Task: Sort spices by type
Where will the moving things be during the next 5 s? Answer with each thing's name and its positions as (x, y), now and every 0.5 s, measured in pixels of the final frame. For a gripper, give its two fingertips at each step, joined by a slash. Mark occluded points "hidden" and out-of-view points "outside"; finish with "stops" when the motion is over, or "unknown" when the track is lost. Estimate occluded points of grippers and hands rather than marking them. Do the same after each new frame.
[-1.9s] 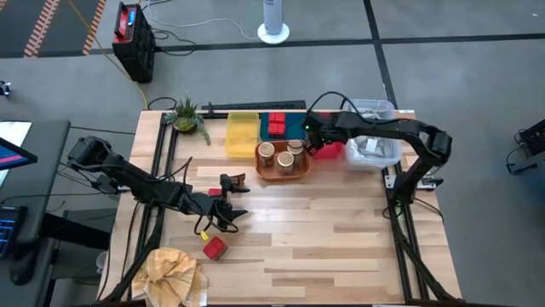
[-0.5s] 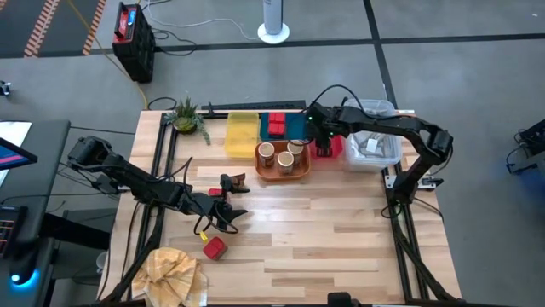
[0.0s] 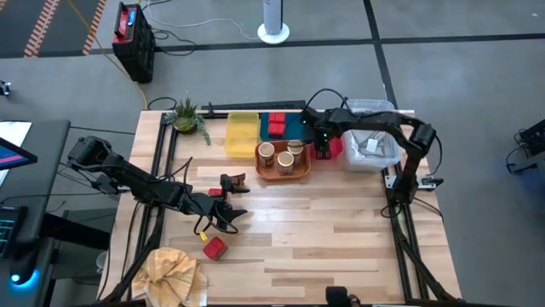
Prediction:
robot's left gripper: (249, 193)/(247, 211) (249, 193)/(246, 211) (249, 193)/(246, 211) (247, 189)/(246, 208) (241, 183)/(241, 202) (234, 173)/(236, 191) (228, 176)/(229, 195) (217, 193)/(214, 212) (215, 195)/(214, 213) (215, 187)/(215, 205) (215, 184)/(215, 201)
robot's right gripper: (318, 146)/(318, 136) (317, 147)/(318, 135) (317, 147)/(317, 135) (315, 145)/(317, 130) (309, 144)/(314, 127) (281, 180)/(285, 162) (276, 189)/(284, 170) stops

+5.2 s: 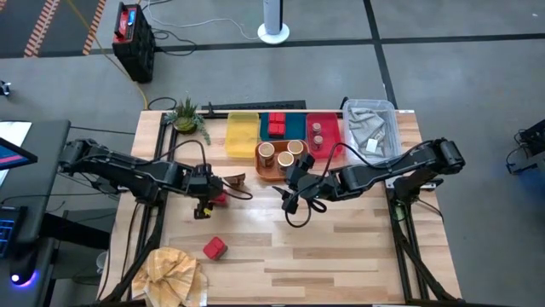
red-lidded spice box: (218, 197) (220, 198) (226, 200) (240, 197) (257, 193) (268, 195) stops
robot's left gripper: (216, 187)/(216, 203) (219, 193)/(218, 207) (230, 196)/(229, 207) (248, 195)/(247, 206) (261, 184)/(260, 196) (274, 189)/(271, 201) (271, 182)/(268, 198) (252, 182)/(251, 199) (236, 192)/(235, 209) stops
robot's right gripper: (273, 187)/(281, 168) (272, 187)/(280, 169) (279, 186)/(286, 167) (287, 180)/(295, 162) (298, 171)/(307, 155) (301, 172)/(310, 156) (299, 174)/(308, 158) (281, 181)/(288, 164) (258, 191)/(263, 174) stops

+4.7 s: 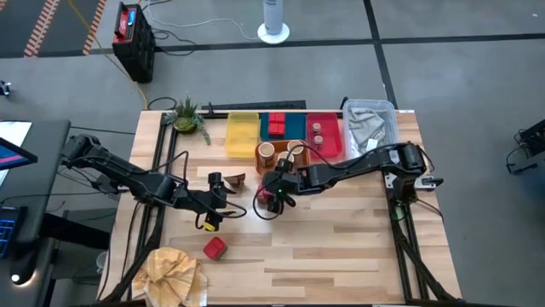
red-lidded spice box: (266, 194) (266, 194) (266, 194) (266, 194) (274, 154) (279, 125) (290, 114) (291, 119) (292, 122) stops
robot's left gripper: (236, 194)/(236, 211) (236, 194)/(236, 211) (236, 195)/(235, 211) (237, 195)/(236, 212) (244, 198)/(245, 215) (244, 207)/(244, 223) (247, 211)/(244, 225) (248, 210)/(242, 224) (228, 198)/(223, 213) (222, 197)/(217, 212) (222, 197)/(217, 212)
robot's right gripper: (264, 195)/(268, 178) (260, 200)/(264, 182) (262, 202)/(266, 184) (264, 199)/(266, 186) (270, 140)/(279, 129) (284, 116)/(295, 109) (289, 114)/(299, 109) (293, 118)/(303, 111) (286, 123)/(292, 112) stops

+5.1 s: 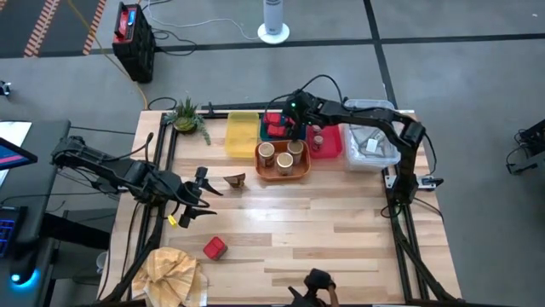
red-lidded spice box: (215, 248) (215, 248) (215, 248) (215, 248) (226, 235) (237, 211) (238, 211) (238, 211) (240, 208) (241, 205) hidden
robot's left gripper: (222, 197)/(217, 212) (221, 195)/(217, 211) (213, 220)/(206, 234) (216, 240)/(210, 255) (231, 226)/(227, 241) (236, 207)/(234, 223) (218, 194)/(217, 210) stops
robot's right gripper: (288, 123)/(295, 110) (269, 147)/(273, 130) (256, 202)/(258, 183) (267, 188)/(272, 170) (266, 186)/(272, 169) (263, 194)/(267, 176) (244, 218)/(242, 197) (235, 221)/(229, 199) (237, 217)/(231, 202) (242, 212)/(238, 200) (261, 173)/(260, 159)

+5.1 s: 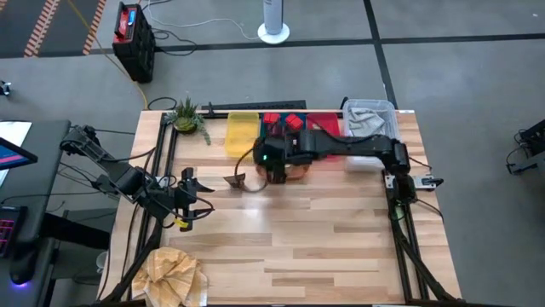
red-lidded spice box: hidden (276, 128) hidden (290, 131) hidden hidden hidden hidden hidden (289, 132) (289, 132)
brown spice packet: (236, 181) (236, 181) (236, 181) (236, 181) (236, 181) (236, 181) (236, 181) (236, 181) (236, 181) (237, 174) (243, 152)
robot's left gripper: (214, 192)/(214, 209) (213, 192)/(213, 208) (213, 192)/(213, 208) (214, 192)/(214, 208) (214, 192)/(214, 208) (214, 192)/(214, 209) (219, 197)/(220, 212) (233, 181)/(234, 196) (238, 173)/(238, 185) (239, 175)/(239, 175) (245, 149)/(245, 149)
robot's right gripper: (267, 161)/(267, 146) (286, 124)/(292, 112) (288, 129)/(294, 118) (289, 124)/(296, 114) (288, 129)/(294, 118) (287, 132)/(296, 117) (275, 145)/(282, 128) (266, 173)/(273, 155) (269, 175)/(277, 157) (271, 172)/(280, 154) (277, 169)/(287, 151)

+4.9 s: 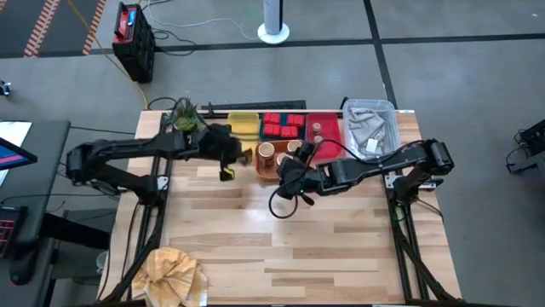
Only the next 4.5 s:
brown spice packet: (244, 157) (241, 131) stops
robot's left gripper: (244, 156)/(244, 156) (241, 131)/(241, 131) (244, 134)/(245, 136) (241, 124)/(244, 133) (233, 153)/(235, 161) (224, 171)/(224, 177) (220, 181)/(220, 186) (220, 190)/(220, 196) stops
robot's right gripper: (277, 170)/(286, 152) (277, 168)/(287, 151) (278, 168)/(287, 151) (287, 163)/(297, 147) (308, 167)/(315, 152) (326, 169)/(332, 154) (338, 173)/(342, 157) (343, 178)/(345, 162) stops

